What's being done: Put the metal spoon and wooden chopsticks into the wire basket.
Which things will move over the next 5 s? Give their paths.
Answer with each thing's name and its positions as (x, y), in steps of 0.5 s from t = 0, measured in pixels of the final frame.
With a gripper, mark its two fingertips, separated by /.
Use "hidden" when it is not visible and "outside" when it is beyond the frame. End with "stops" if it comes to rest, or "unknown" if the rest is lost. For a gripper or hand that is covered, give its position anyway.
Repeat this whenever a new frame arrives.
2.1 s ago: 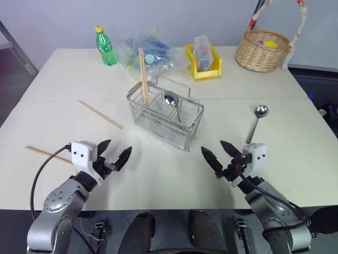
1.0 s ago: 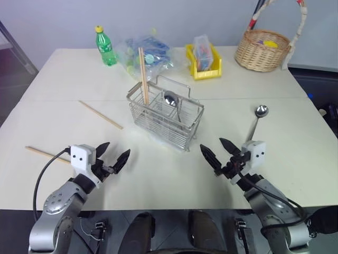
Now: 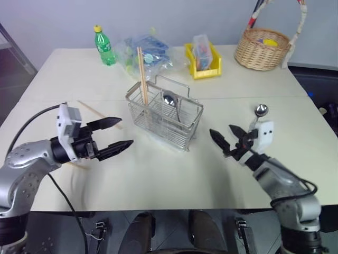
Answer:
metal spoon: (256, 124) (256, 124) (255, 123) (254, 123) (243, 121) (238, 106) (239, 84) (210, 36) (202, 32) (187, 48) (175, 56)
wooden chopstick: (100, 115) (99, 115) (99, 115) (98, 115) (96, 116) (94, 116) stops
wooden chopstick: (57, 158) (57, 158) (56, 159) (55, 159) (52, 161) (50, 162) stops
left gripper: (122, 119)/(134, 141) (133, 121)/(142, 143) (138, 121)/(148, 143) (143, 121)/(152, 144) (145, 121)/(153, 144) (144, 119)/(152, 142) (140, 116)/(149, 138) (132, 112)/(145, 131) (126, 112)/(140, 130) stops
right gripper: (210, 129)/(229, 125) (222, 125)/(236, 122) (232, 125)/(239, 121) (239, 125)/(241, 120) (236, 124)/(238, 121) (237, 111)/(239, 109) (239, 92)/(242, 90) (208, 52)/(211, 51) (197, 42)/(201, 41) (185, 67)/(189, 66) (173, 75)/(177, 74)

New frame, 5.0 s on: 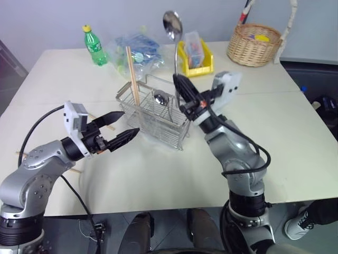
metal spoon: (175, 56) (172, 76) (165, 98) (161, 116) (163, 117) (166, 117) stops
wooden chopstick: (49, 162) (49, 162) (49, 162) (49, 162) (51, 161) (54, 159) stops
left gripper: (125, 112)/(140, 129) (124, 112)/(139, 128) (114, 110)/(132, 122) (103, 107)/(123, 115) (102, 114)/(122, 119) (104, 120)/(125, 122) (96, 116)/(118, 116) (86, 112)/(108, 108) (86, 112)/(107, 107) (91, 120)/(107, 113) (93, 119)/(103, 115)
right gripper: (173, 75)/(177, 74) (172, 90)/(175, 88) (177, 94)/(192, 85) (187, 97)/(210, 83) (199, 125)/(216, 103) (208, 155)/(219, 125) (200, 157)/(213, 129) (192, 159)/(207, 133) (191, 157)/(206, 132) (190, 155)/(206, 131) (192, 152)/(209, 129)

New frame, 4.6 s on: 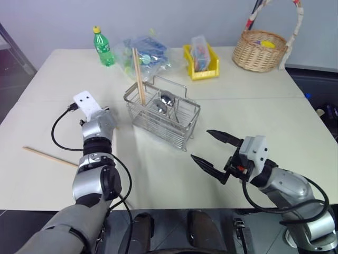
wooden chopstick: (98, 115) (97, 116) hidden hidden hidden (142, 40) (142, 58) (141, 79) (142, 79) (144, 79) (146, 78)
left gripper: (92, 120)/(107, 113) (94, 119)/(102, 115) (91, 114)/(95, 113) (110, 83)/(113, 82) (128, 51)/(131, 52) (143, 29)/(146, 30) (142, 39)/(150, 42) (116, 26)/(133, 28) (62, 26)/(81, 13) (60, 82)/(77, 69) (58, 138)/(73, 124)
right gripper: (191, 155)/(206, 130) (193, 152)/(209, 129) (196, 149)/(213, 128) (197, 148)/(215, 127) (197, 147)/(217, 126) (197, 146)/(218, 124) (197, 142)/(218, 121) (195, 143)/(216, 121) (192, 148)/(210, 122) (193, 154)/(207, 126) (193, 160)/(204, 130)

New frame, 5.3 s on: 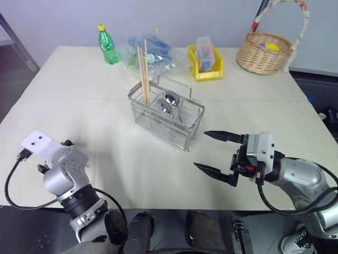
metal spoon: (171, 117) (170, 118) (170, 118) (166, 118) (163, 117) (163, 117) (166, 117) stops
wooden chopstick: (147, 78) (146, 79) (146, 80) (142, 80) (138, 79) (138, 79) (142, 79) (142, 79) (142, 79) (143, 80) (141, 82)
wooden chopstick: (58, 156) hidden hidden hidden (111, 5) (141, 35) (143, 45) (144, 49) (145, 57) (142, 82) (143, 84)
left gripper: (58, 162)/(71, 149) (60, 161)/(68, 154) (60, 157)/(63, 155) (81, 70)/(84, 69) (109, 0)/(113, 0) (141, 31)/(144, 32) (142, 44)/(145, 46) (144, 47)/(147, 48) (145, 53)/(148, 54) (135, 35)/(151, 39) (112, 63)/(130, 70)
right gripper: (194, 162)/(203, 132) (194, 160)/(205, 131) (194, 158)/(206, 130) (201, 143)/(219, 123) (210, 125)/(232, 114) (208, 124)/(230, 114) (201, 135)/(221, 121) (197, 142)/(215, 125) (195, 149)/(211, 130) (193, 149)/(209, 129) (203, 140)/(220, 123)

